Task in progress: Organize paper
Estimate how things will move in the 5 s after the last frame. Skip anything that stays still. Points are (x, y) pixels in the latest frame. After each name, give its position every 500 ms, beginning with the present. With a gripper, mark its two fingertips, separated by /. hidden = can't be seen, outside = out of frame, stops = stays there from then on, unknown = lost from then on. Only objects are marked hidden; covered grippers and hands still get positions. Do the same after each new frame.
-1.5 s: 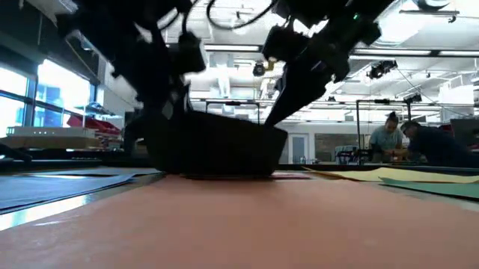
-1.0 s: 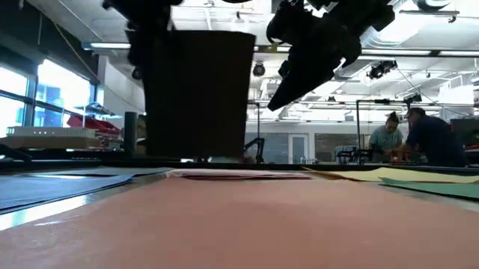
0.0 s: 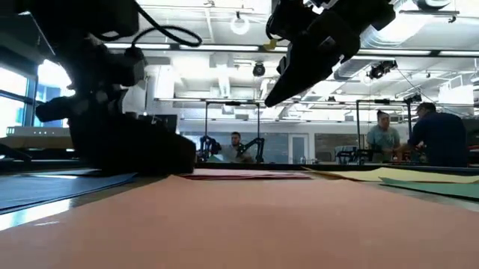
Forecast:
black paper sheet: (133, 147) (121, 150) (108, 153) (97, 156) (88, 159) (89, 162) (94, 161) (104, 157) (109, 155) stops
left gripper: (99, 142)/(102, 141) (90, 147)/(93, 146) (82, 152)/(85, 152) (71, 158)/(74, 157) (59, 163)/(62, 163) (61, 166)/(64, 166) (68, 165)/(71, 165) (77, 160)/(80, 160) (83, 155)/(86, 155) (88, 149)/(92, 149) (93, 142)/(98, 142)
right gripper: (264, 103)/(269, 108) (262, 101)/(267, 106) (261, 99)/(265, 104) (260, 98)/(264, 103) (260, 98)/(264, 103) (260, 98)/(264, 103) (260, 98)/(264, 103) (259, 97)/(264, 103) (257, 95)/(262, 101) stops

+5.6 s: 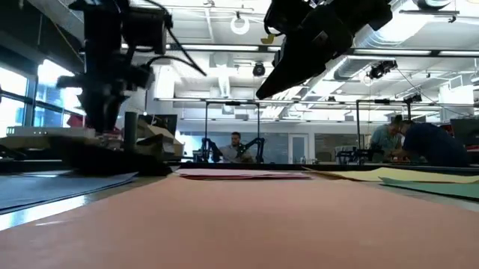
black paper sheet: (112, 159) (108, 163) (104, 168) (101, 171) stops
yellow paper sheet: (236, 176) (236, 176) (236, 176) (236, 176) (236, 176) (236, 176) (236, 176) (236, 176) (236, 176) (234, 175) (224, 167)
left gripper: (98, 134)/(105, 133) (98, 148)/(104, 148) (99, 163)/(104, 162) (98, 174)/(103, 174) (96, 175)/(100, 175) (122, 155)/(126, 154) (135, 146)/(149, 142) (147, 151)/(169, 150) (161, 164)/(178, 165) (177, 171)/(186, 171) (182, 147)/(186, 146)
right gripper: (256, 94)/(260, 99) (255, 94)/(260, 99) (255, 93)/(259, 98) (254, 93)/(259, 98) (254, 93)/(259, 98) (251, 99)/(255, 104) (237, 127)/(241, 131) (232, 135)/(237, 140) stops

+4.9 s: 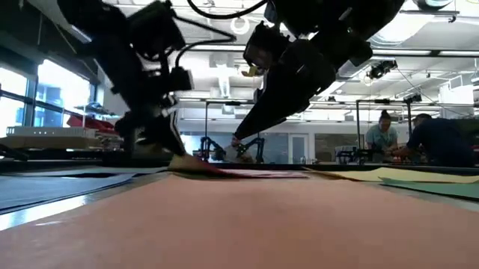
yellow paper sheet: (225, 171) (221, 149) (229, 134) (232, 133) (236, 129) (235, 123) (241, 110) (249, 119) (258, 193) (258, 193) (258, 185)
pink paper stack: (239, 170) (239, 149) (246, 135) (249, 136) (250, 137) (251, 144) (251, 146) (254, 167) (254, 176) stops
left gripper: (180, 156)/(185, 155) (188, 112)/(192, 110) (199, 79)/(204, 76) (196, 76)/(201, 73) (192, 73)/(202, 69) (185, 59)/(218, 48) (185, 41)/(230, 20) (181, 24)/(220, 7) (192, 70)/(210, 57) (230, 165)/(235, 161) (230, 179)/(236, 175)
right gripper: (234, 135)/(238, 140) (233, 127)/(237, 132) (235, 94)/(238, 99) (241, 108)/(241, 116) (243, 103)/(247, 107) (245, 89)/(249, 94) (242, 77)/(246, 82) (273, 24)/(281, 33) (313, 37)/(344, 59) (348, 159)/(404, 178) (329, 161)/(379, 197)

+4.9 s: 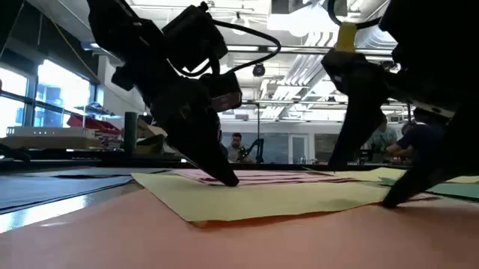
yellow paper sheet: (258, 194) (255, 152) (252, 110) (278, 77) (345, 74) (359, 122) (373, 140) (374, 145) (383, 142) (391, 149) (390, 153)
left gripper: (232, 186)/(238, 182) (224, 151)/(229, 147) (216, 115)/(221, 111) (223, 57)/(227, 53) (231, 47)/(235, 42) (228, 58)/(232, 52) (229, 59)/(233, 54) (230, 68)/(234, 64) stops
right gripper: (332, 167)/(386, 206) (318, 135)/(350, 161) (304, 103)/(314, 116) (322, 21)/(326, 26) (349, 19)/(353, 24) (374, 94)/(377, 98) (382, 120)/(386, 124) (388, 130)/(392, 132) (423, 132)/(427, 133) (414, 140)/(418, 142) (407, 146)/(411, 148)

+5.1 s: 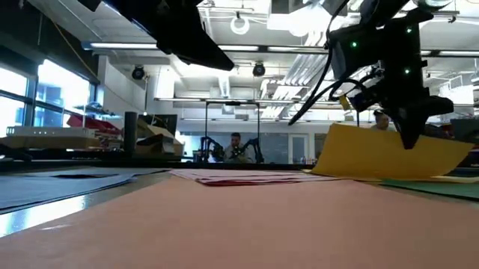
yellow paper sheet: (389, 154) (402, 166) (403, 173) (397, 176) stops
pink paper stack: (253, 177) (253, 177) (253, 177) (253, 177) (253, 177) (253, 177) (249, 153) (242, 138) (234, 162) (232, 174) (234, 173)
left gripper: (230, 70)/(234, 66) (230, 70)/(234, 66) (230, 70)/(234, 66) (222, 81)/(227, 77) (193, 132)/(197, 129) (194, 165)/(198, 164) (196, 171)/(200, 170) (196, 171)/(200, 170) (203, 166)/(208, 164) (212, 166)/(216, 164) (219, 171)/(224, 169)
right gripper: (406, 147)/(410, 149) (418, 166)/(422, 167) (420, 174)/(428, 176) (399, 158)/(418, 161) (321, 148)/(330, 147) (333, 173)/(343, 173) (312, 168)/(318, 170) (293, 155)/(297, 157) (290, 152)/(294, 155) (292, 157)/(300, 159) (296, 166)/(309, 165)

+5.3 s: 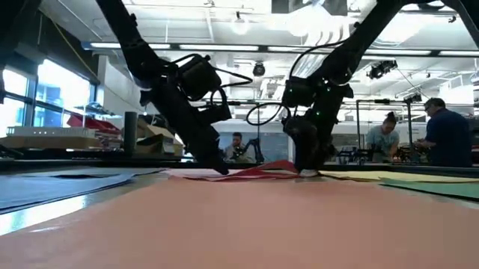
pink paper stack: (236, 172) (239, 169) (237, 174) (236, 175) (236, 175) (234, 174) (229, 171) (226, 173) (222, 177) (225, 179) (228, 179)
green paper sheet: (247, 176) (247, 176) hidden hidden hidden hidden (245, 171) (284, 147) (331, 117) (388, 149) (427, 193)
left gripper: (224, 174)/(228, 172) (225, 174)/(229, 172) (216, 175)/(220, 172) (215, 175)/(220, 173) (216, 175)/(220, 173) (216, 175)/(220, 173) (212, 171)/(216, 169) (216, 154)/(220, 152) (223, 134)/(227, 131) (242, 109)/(246, 104) (258, 91)/(263, 86)
right gripper: (298, 171)/(314, 169) (300, 162)/(310, 162) (312, 150)/(316, 151) (316, 156)/(325, 159) (313, 161)/(325, 175) (303, 153)/(309, 170) (303, 157)/(304, 167) (337, 103)/(338, 109) (378, 34)/(383, 38) outside outside

